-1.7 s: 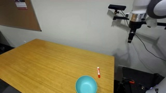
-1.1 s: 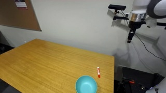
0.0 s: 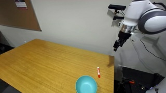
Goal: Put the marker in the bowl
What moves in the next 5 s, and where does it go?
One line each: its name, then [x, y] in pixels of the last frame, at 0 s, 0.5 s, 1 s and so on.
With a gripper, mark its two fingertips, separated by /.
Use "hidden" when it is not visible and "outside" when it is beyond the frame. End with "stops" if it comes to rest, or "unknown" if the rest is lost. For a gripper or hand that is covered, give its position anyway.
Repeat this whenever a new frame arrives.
gripper: [120, 46]/[115, 50] [114, 50]/[109, 54] [112, 54]/[106, 58] [112, 54]/[105, 57] [110, 57]/[102, 58] [109, 62]/[100, 63] [106, 67]/[98, 67] [106, 68]/[98, 68] [106, 68]/[98, 67] [104, 69]/[96, 69] [103, 69]/[95, 69]

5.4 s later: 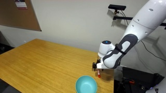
red and white marker: [99, 72] [99, 72] [99, 72] [98, 71] [98, 65] [96, 60] [94, 57] [92, 58] [92, 61] [93, 64] [94, 66]
gripper: [102, 70]/[95, 70] [101, 70]/[95, 70] [99, 71]/[97, 71] [99, 70]/[97, 70] [99, 63]/[97, 63] [97, 58]/[95, 58] [95, 55]/[93, 55] [92, 56]/[90, 56] [92, 59]/[90, 59] [93, 62]/[91, 62] [94, 64]/[92, 63]

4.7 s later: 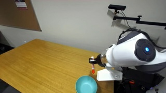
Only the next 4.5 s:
red and white marker: [93, 65] [94, 66] [92, 69] [90, 72] [88, 75] [87, 78] hidden [86, 88] stops
gripper: [93, 63]/[91, 63] [95, 64]/[92, 63] [93, 66]/[91, 66] [91, 69]/[88, 69] [89, 73]/[86, 73] [88, 76]/[85, 76] [90, 78]/[84, 78] [93, 73]/[83, 72] [94, 69]/[84, 68] [97, 68]/[86, 68]

